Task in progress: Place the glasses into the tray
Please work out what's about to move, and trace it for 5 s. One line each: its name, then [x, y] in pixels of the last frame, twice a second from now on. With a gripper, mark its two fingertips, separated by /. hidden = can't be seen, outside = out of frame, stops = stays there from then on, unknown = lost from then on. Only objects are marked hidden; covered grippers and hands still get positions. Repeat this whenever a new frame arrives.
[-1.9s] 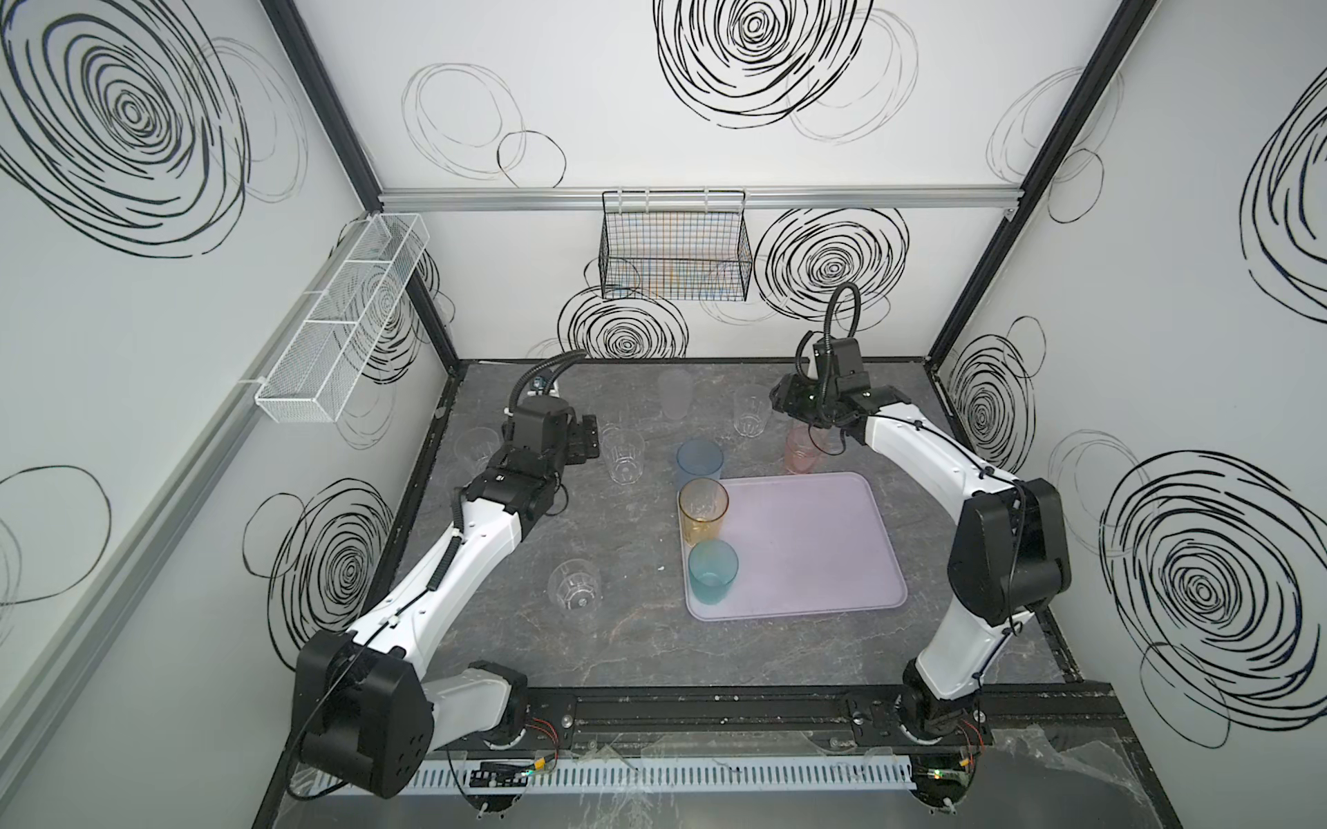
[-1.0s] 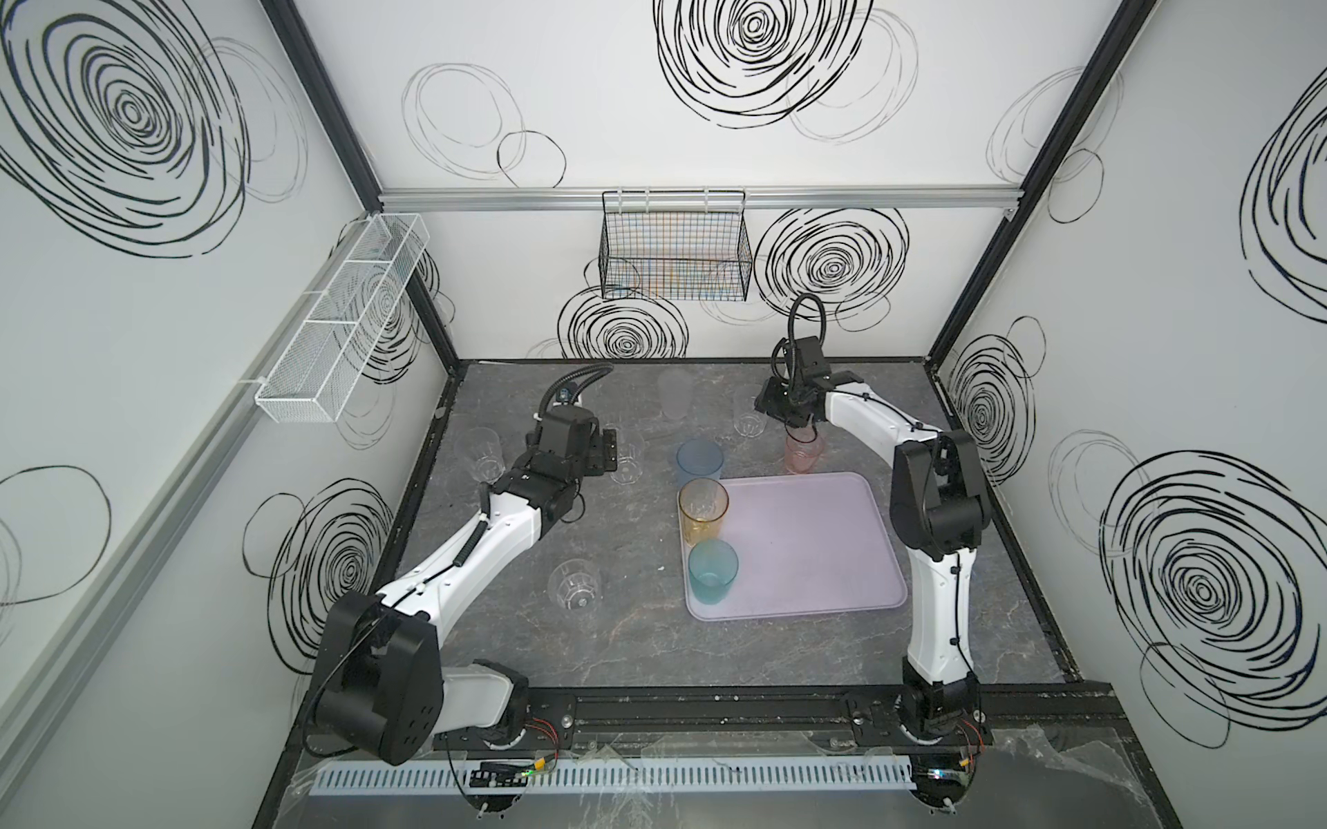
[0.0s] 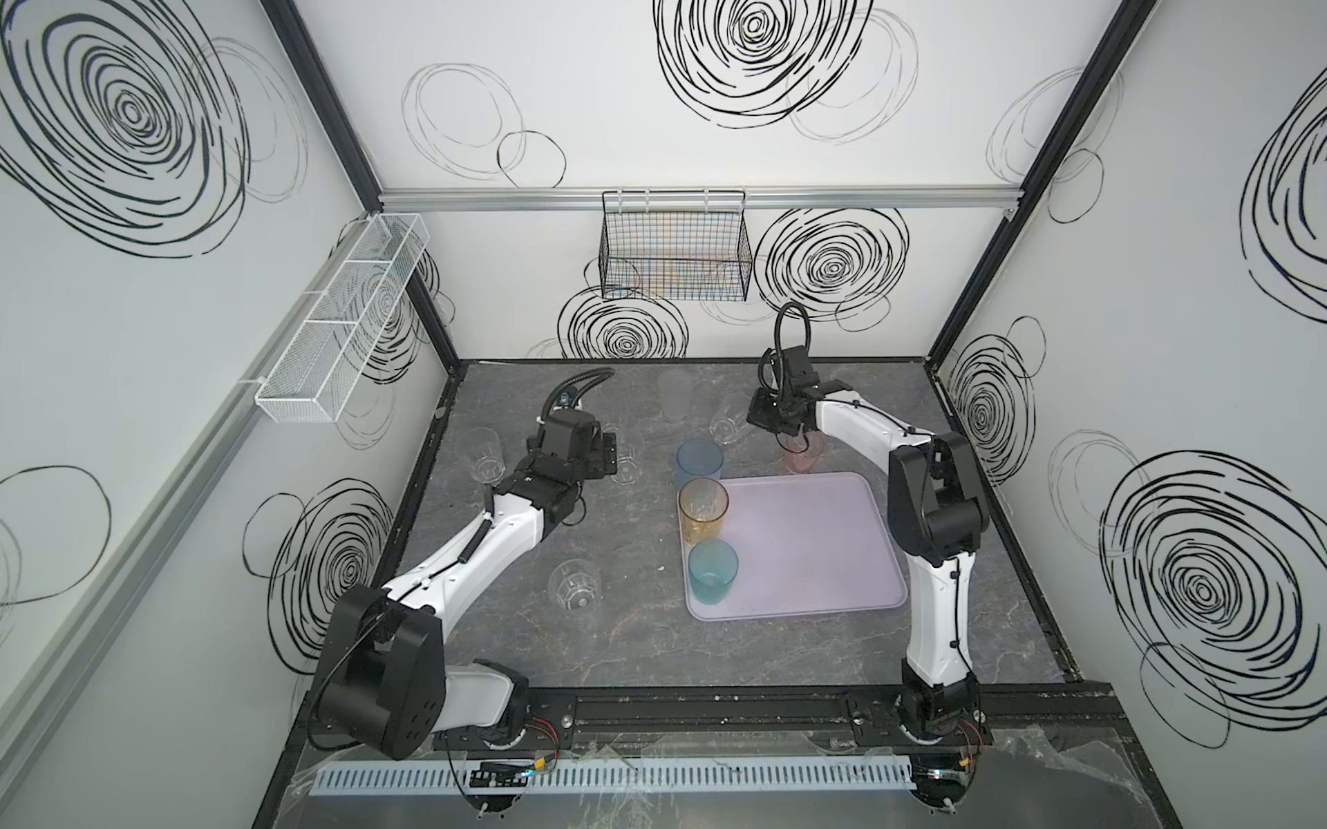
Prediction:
clear glass: [728, 429] [755, 419] [756, 473] [749, 477] stops
robot's left gripper: [553, 441]/[605, 437] [558, 437]/[610, 433] [585, 433]/[632, 428] [594, 440]/[639, 440] [593, 436]/[637, 437] [593, 437]/[637, 437] [611, 429]/[657, 434] [630, 417]/[680, 431] [622, 424]/[672, 438] stops
robot's right gripper: [753, 416]/[755, 417] [781, 411]/[783, 411] [780, 474]/[782, 474] [770, 478]/[772, 478] [762, 473]/[764, 472] [759, 468]/[767, 467] [787, 420]/[806, 424] [834, 402]/[852, 416] [824, 414]/[837, 425] [832, 417]/[835, 420] [848, 399]/[850, 401]

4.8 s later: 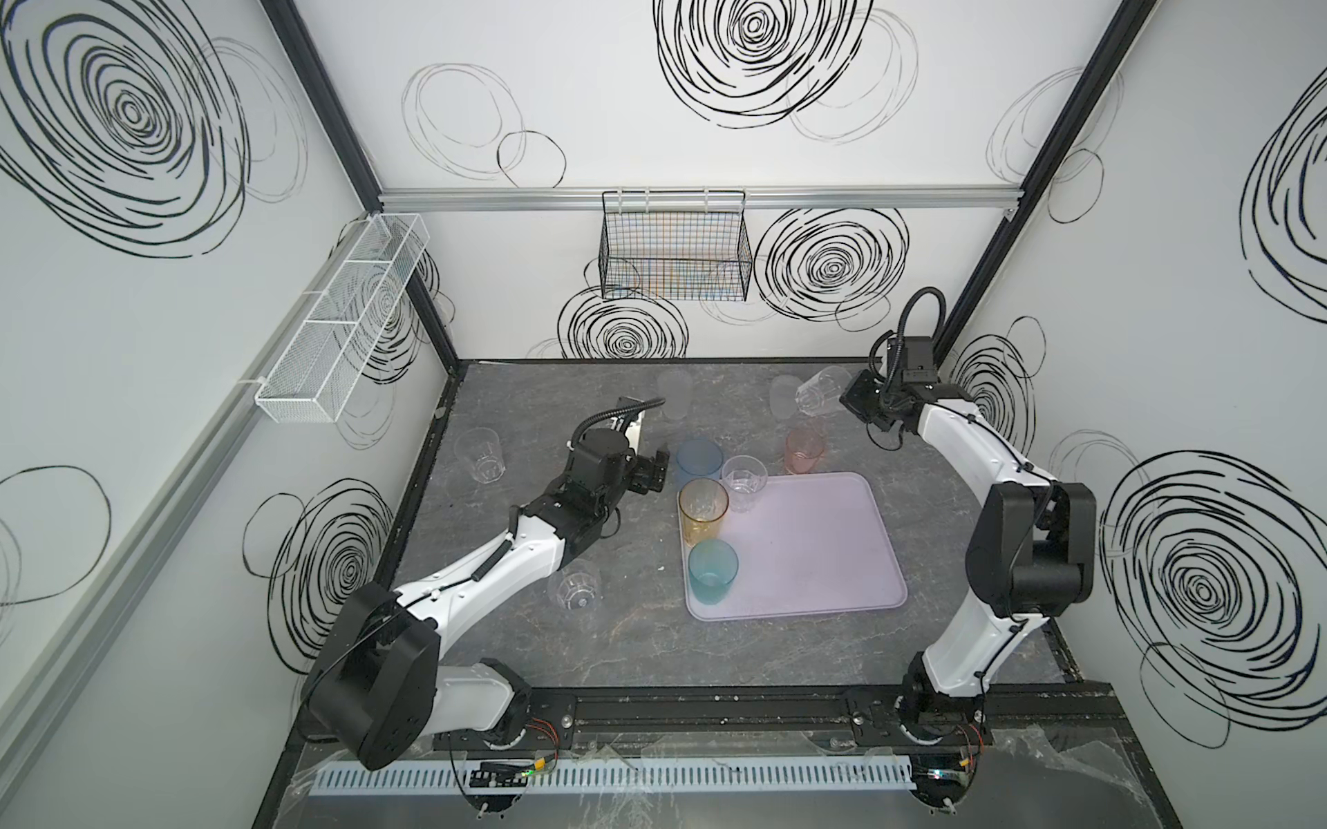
clear glass: [819, 392] [803, 444] [790, 495] [792, 512] [785, 514] [767, 520] [749, 526] [754, 524] stops
robot's left gripper: [616, 429]/[665, 442] [608, 429]/[657, 440] [611, 434]/[660, 444] [600, 441]/[649, 449] [597, 443]/[646, 451] [592, 441]/[641, 448] [590, 441]/[639, 447] [572, 444]/[623, 447] [575, 429]/[627, 430] [586, 448]/[635, 446] [587, 463]/[637, 459]
robot's right gripper: [844, 398]/[846, 400] [844, 437]/[846, 438] [810, 505]/[813, 506] [820, 508]/[823, 509] [829, 506]/[831, 507] [802, 515]/[805, 515] [773, 516]/[775, 515] [763, 516]/[775, 516] [774, 476]/[798, 480] [769, 484]/[792, 489] [764, 492]/[786, 498]

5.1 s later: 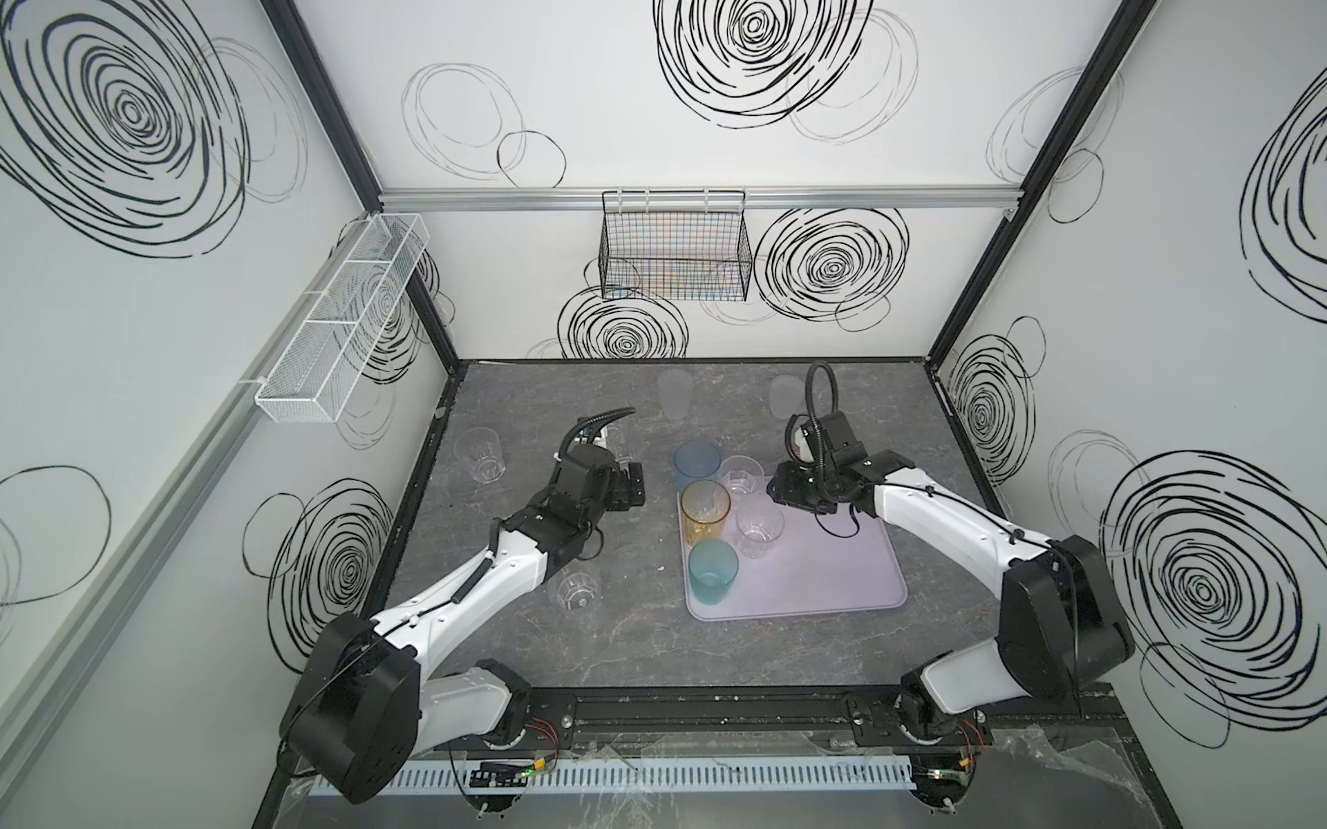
wide clear glass: [574, 589] [574, 589] [574, 589] [574, 589] [576, 589] [585, 506] [724, 465] [807, 513] [810, 541] [793, 563] [782, 567]
robot's left gripper: [591, 467]/[639, 464] [525, 461]/[573, 445] [473, 470]/[518, 441] [470, 477]/[515, 447] [465, 468]/[511, 438] [439, 421]/[492, 391] [581, 450]/[633, 446] [590, 463]/[639, 464] [582, 466]/[630, 464] stops
robot's right gripper: [766, 490]/[788, 496] [713, 446]/[741, 441] [597, 569]/[627, 548] [579, 577]/[601, 562] [590, 570]/[594, 567] [608, 485]/[611, 484] [783, 438]/[786, 438] [854, 506]/[857, 507] [841, 533]/[844, 533] [823, 561]/[825, 561] [800, 563]/[804, 564]

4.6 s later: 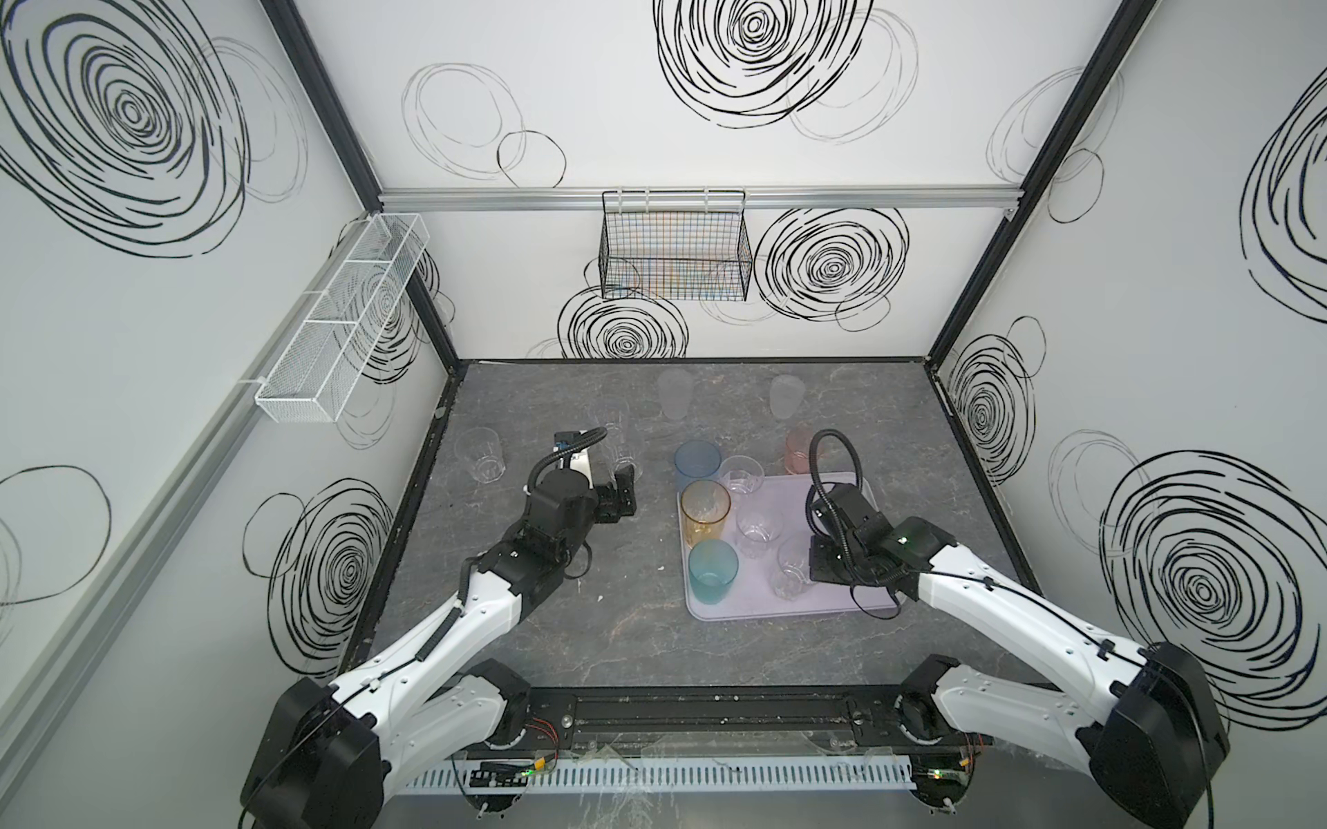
wide clear glass: [790, 568] [780, 567] [769, 566] stops
robot's left gripper: [584, 471]/[632, 468] [582, 472]/[630, 467] [580, 472]/[629, 466] [591, 476]/[640, 474] [575, 458]/[615, 452] [580, 423]/[618, 421] [586, 443]/[616, 440] [591, 445]/[614, 442] [586, 447]/[607, 443] stops
robot's right gripper: [819, 564]/[822, 564] [796, 561]/[800, 562] [775, 562]/[792, 563] [782, 494]/[815, 503] [769, 494]/[799, 503] [782, 485]/[811, 494] [785, 492]/[813, 501] [780, 498]/[808, 507] [775, 473]/[802, 483] stops

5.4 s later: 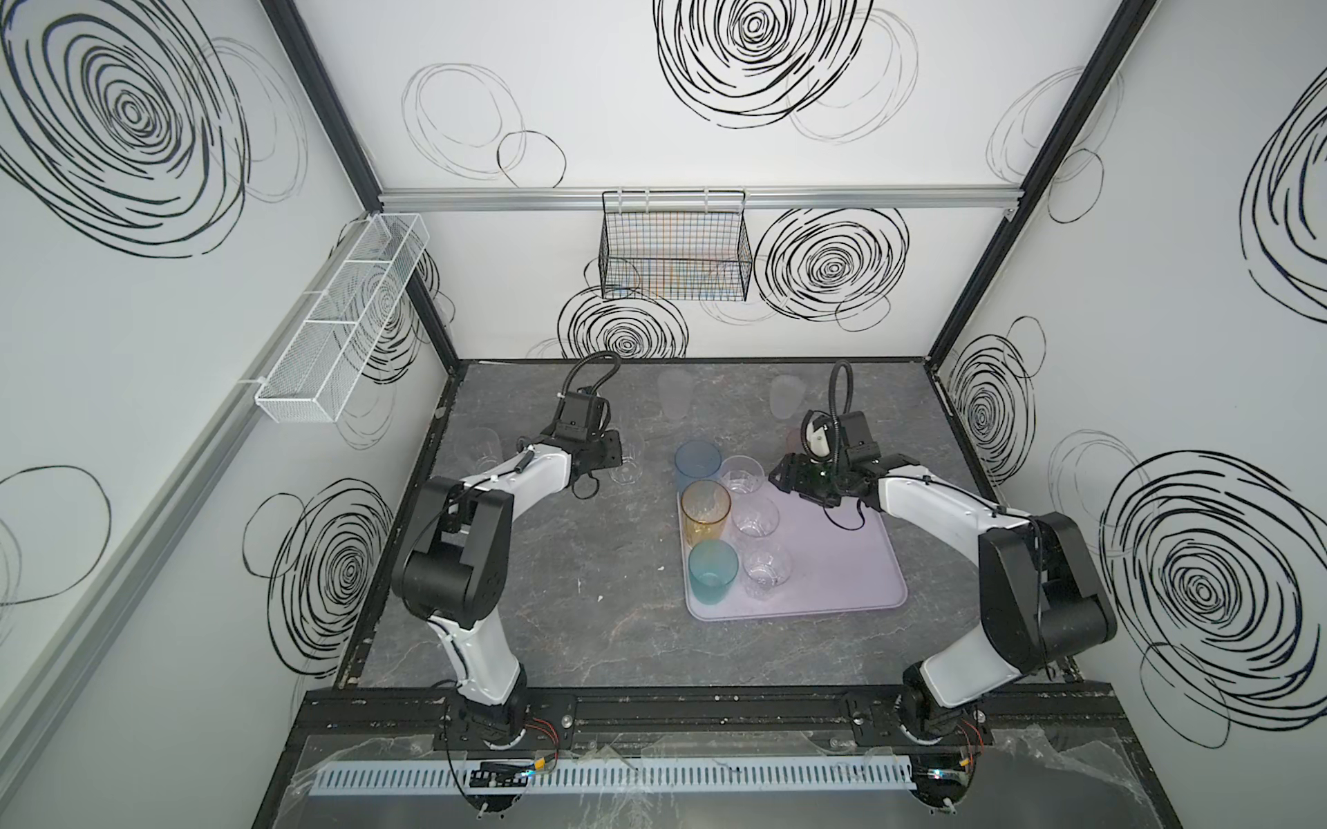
clear glass: [624, 466] [617, 444] [735, 423] [798, 475] [802, 496] [799, 503] [798, 503] [795, 493] [790, 483] stops
robot's left gripper: [601, 446]/[616, 443] [601, 445]/[603, 444] [685, 386]/[687, 387] [794, 467]/[796, 468] [796, 472]/[797, 473] [797, 466]/[808, 473] [780, 446]/[811, 464] [650, 413]/[690, 421] [569, 405]/[602, 399] [546, 411]/[580, 398] [567, 408]/[598, 397]
robot's right gripper: [769, 478]/[795, 488] [772, 475]/[798, 485] [812, 475]/[837, 489] [848, 475]/[872, 496] [831, 503]/[856, 522] [832, 506]/[855, 523] [824, 523]/[839, 533] [804, 520]/[814, 527] [802, 508]/[815, 516] [790, 506]/[804, 514] [792, 495]/[806, 503]

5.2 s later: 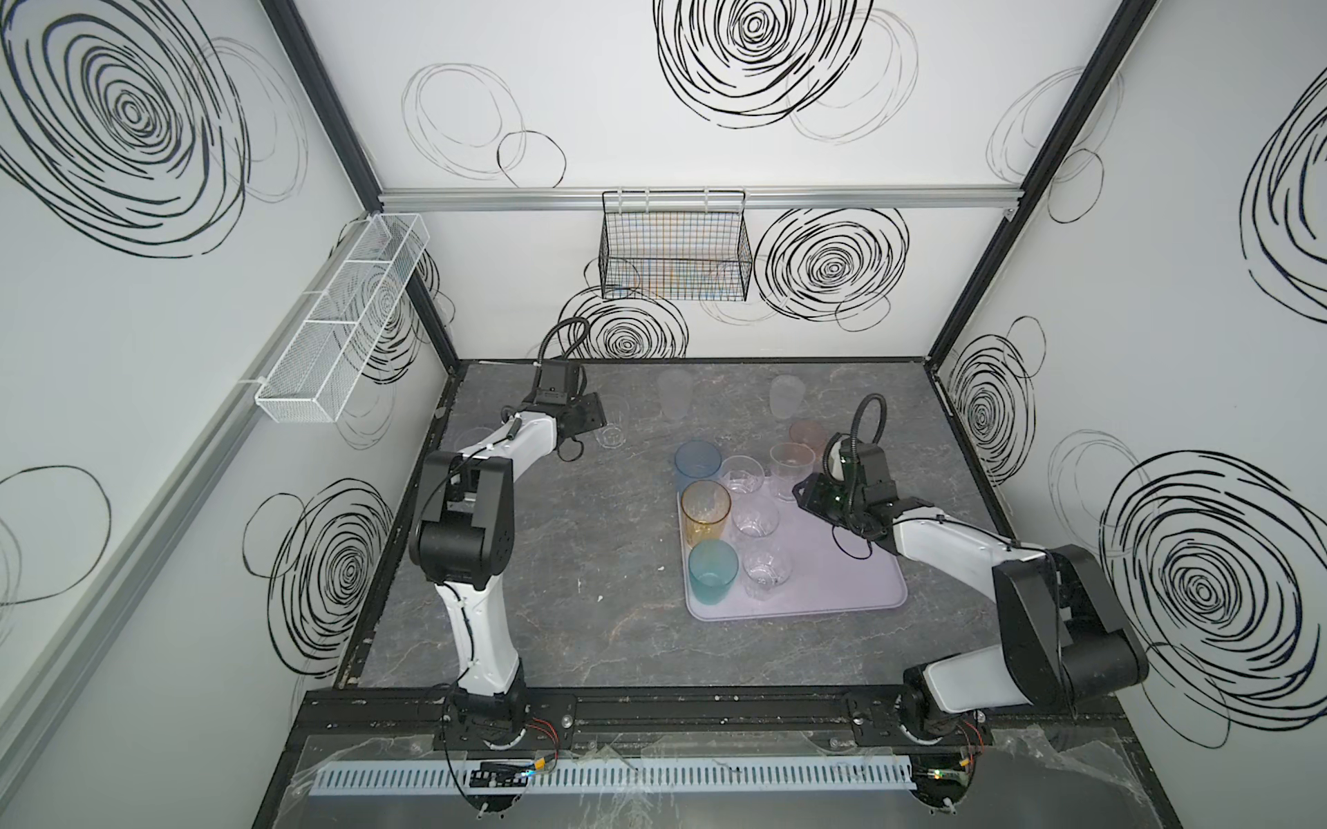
faceted clear glass: [610, 427] [610, 424] [610, 405] [630, 385] [748, 427] [806, 482] [811, 487] [815, 490] [820, 500] [815, 510] [804, 517]
robot's left gripper: [572, 415]/[598, 406] [581, 410]/[595, 405] [587, 409]/[588, 409] [592, 379]/[593, 379] [740, 408]/[741, 409] [783, 470]/[784, 470] [797, 464]/[798, 465] [801, 467]/[802, 467] [798, 456]/[819, 463] [684, 432]/[713, 434] [645, 429]/[674, 428]
robot's right gripper: [792, 490]/[807, 498] [800, 493]/[817, 501] [818, 480]/[836, 489] [823, 475]/[840, 484] [840, 459]/[858, 469] [849, 462]/[871, 475] [817, 471]/[836, 478] [829, 486]/[834, 487] [843, 499]/[847, 500] [844, 518]/[848, 518] [831, 524]/[835, 525]

